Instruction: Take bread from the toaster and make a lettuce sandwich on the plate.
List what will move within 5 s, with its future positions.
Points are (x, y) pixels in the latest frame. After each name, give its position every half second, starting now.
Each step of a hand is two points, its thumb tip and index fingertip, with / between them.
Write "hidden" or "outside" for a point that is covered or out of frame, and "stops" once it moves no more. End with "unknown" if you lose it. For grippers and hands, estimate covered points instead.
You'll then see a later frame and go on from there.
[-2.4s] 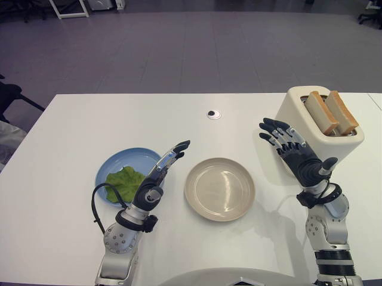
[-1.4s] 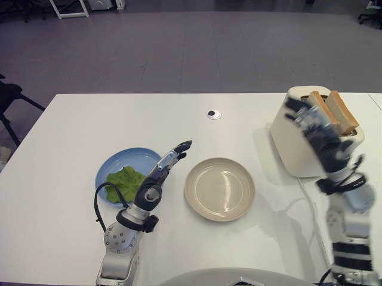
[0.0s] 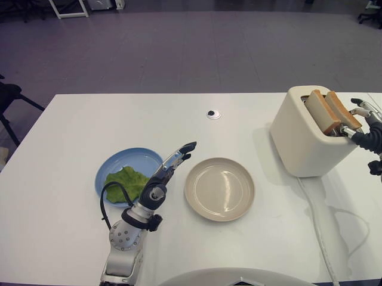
slice of white bread: (340, 115) (357, 85) (308, 99) (268, 137) (228, 174) (219, 185) (218, 188) stops
green lettuce leaf: (128, 185) (128, 185) (128, 185) (128, 185) (128, 185) (129, 185) (131, 185) (125, 181) (126, 171) (202, 171) (223, 180)
left robot hand: (156, 193)/(196, 143) (156, 193)/(196, 143) (158, 191)/(197, 141) (159, 190)/(198, 140) (160, 189)/(199, 140) (152, 180)/(167, 140) (144, 182)/(138, 151) (133, 185)/(132, 166) (131, 166)/(134, 149) (208, 166)/(215, 149) (234, 201)/(238, 169)
right robot hand: (340, 127)/(350, 112) (380, 93)/(381, 79) (322, 97)/(318, 79) (280, 145)/(272, 123) (238, 192)/(226, 167) (245, 195)/(224, 162) (256, 190)/(228, 152) (256, 190)/(228, 153) (256, 190)/(228, 152) (263, 178)/(237, 140) (264, 175)/(240, 137)

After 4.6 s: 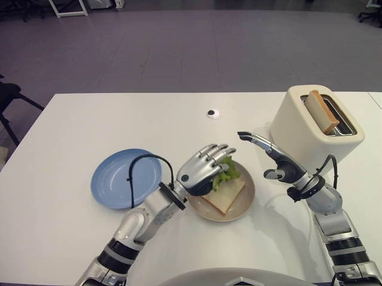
slice of white bread: (218, 188) (220, 190) (221, 190) (221, 191) (221, 191) (221, 191) (220, 192) (215, 195) (214, 202) (215, 210) (214, 212)
slice of white bread: (319, 116) (319, 116) (320, 115) (320, 115) (320, 99) (319, 79) (257, 149) (227, 184) (224, 191) (223, 198) (223, 200)
green lettuce leaf: (221, 172) (223, 182) (223, 181) (223, 180) (223, 180) (223, 180) (221, 185) (220, 192) (219, 198) (218, 204) (217, 208)
beige plate: (220, 189) (220, 189) (220, 189) (220, 189) (220, 189) (220, 189) (219, 190) (218, 194) (218, 200) (217, 206) (217, 209)
left robot hand: (227, 167)/(235, 150) (236, 209)/(238, 174) (213, 198)/(218, 162) (190, 187)/(197, 149) (185, 185)/(193, 146) (186, 185)/(193, 145) (186, 186)/(194, 145) (202, 201)/(208, 158) (214, 218)/(221, 180) (217, 231)/(226, 201) (218, 238)/(226, 194)
right robot hand: (264, 175)/(239, 137) (264, 175)/(240, 137) (289, 151)/(283, 122) (315, 127)/(325, 108) (332, 101)/(341, 84) (348, 73)/(351, 58) (274, 138)/(272, 126) (237, 171)/(236, 161) (236, 172)/(232, 161) (239, 169)/(227, 157) (258, 157)/(242, 132)

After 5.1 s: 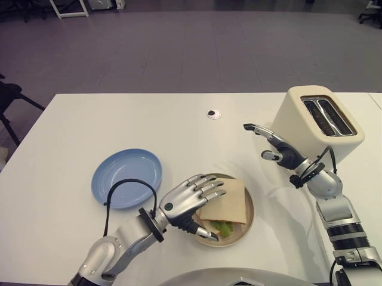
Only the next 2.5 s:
slice of white bread: (214, 212) (214, 213) (215, 189) (215, 165) (215, 157) (215, 155)
slice of white bread: (223, 200) (221, 200) (221, 178) (221, 157) (220, 148) (220, 147)
green lettuce leaf: (217, 209) (216, 209) (216, 186) (216, 162) (216, 154) (216, 152)
beige plate: (217, 210) (217, 210) (216, 187) (216, 164) (216, 157) (215, 155)
left robot hand: (218, 240)/(226, 192) (187, 271)/(193, 263) (198, 239)/(199, 231) (209, 207)/(204, 200) (218, 229)/(224, 197) (178, 206)/(208, 164)
right robot hand: (262, 155)/(245, 127) (288, 272)/(272, 259) (262, 239)/(251, 229) (236, 206)/(230, 199) (265, 218)/(230, 187) (319, 180)/(254, 145)

